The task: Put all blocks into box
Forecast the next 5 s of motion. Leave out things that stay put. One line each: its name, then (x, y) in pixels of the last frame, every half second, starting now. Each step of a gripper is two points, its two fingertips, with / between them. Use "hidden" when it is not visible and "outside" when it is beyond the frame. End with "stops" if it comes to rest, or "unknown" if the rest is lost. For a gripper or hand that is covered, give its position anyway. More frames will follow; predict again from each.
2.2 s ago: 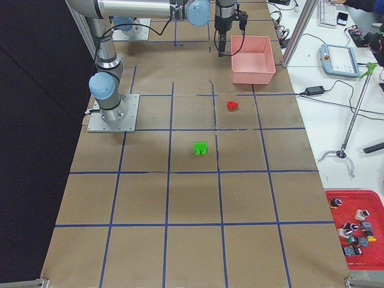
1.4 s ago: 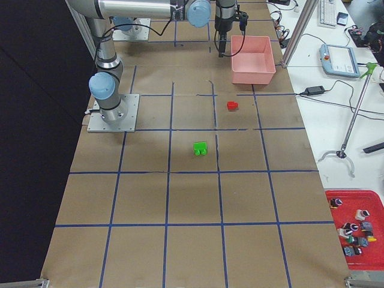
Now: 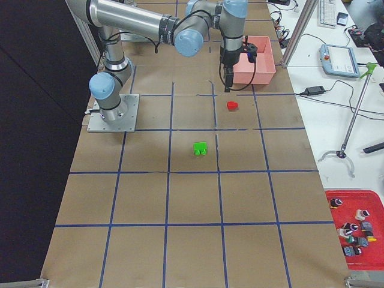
right gripper (near arm): (227, 92)/(227, 86) (217, 109)/(217, 103) (207, 127)/(206, 120) (201, 137)/(200, 131) (199, 147)/(198, 140) (199, 152)/(199, 144) (201, 153)/(200, 145) stops

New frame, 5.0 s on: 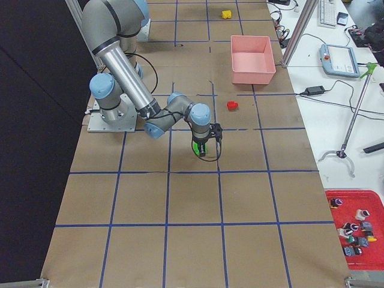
green block: (199, 148) (208, 144) (217, 141) (230, 112) (242, 81) (249, 66) (254, 53) hidden hidden hidden hidden
right gripper (near arm): (202, 155)/(200, 147) (212, 151)/(210, 143) (223, 147)/(219, 139) (235, 117)/(232, 110) (248, 86)/(245, 80) (254, 71)/(251, 65) (258, 57)/(256, 52) (260, 54)/(258, 49) (261, 52)/(259, 47) (259, 60)/(256, 54) (251, 77)/(249, 71)

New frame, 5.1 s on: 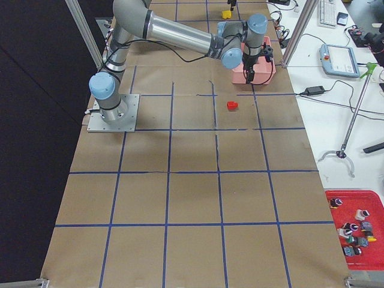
red block: (232, 106) (232, 106) (232, 106) (232, 106) (232, 106) (238, 96) (248, 77) (258, 59) (258, 61) (255, 68) (254, 70)
right gripper (near arm): (250, 82)/(247, 76) (241, 97)/(238, 91) (234, 108)/(232, 102) (234, 109)/(232, 103) (234, 109)/(232, 104) (239, 99)/(237, 94) (250, 81)/(248, 76) (261, 62)/(259, 57) (264, 62)/(261, 57) (264, 67)/(262, 61) (251, 60)/(250, 55)

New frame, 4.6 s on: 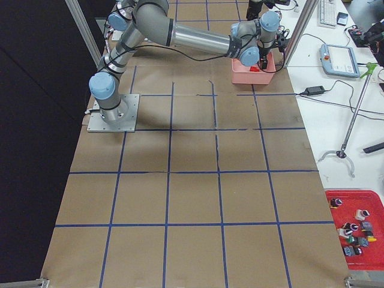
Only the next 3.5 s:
right gripper (near arm): (265, 68)/(262, 62) (247, 58)/(245, 52) (230, 47)/(229, 42) (219, 46)/(218, 42) (212, 52)/(212, 48) (209, 55)/(209, 51) stops

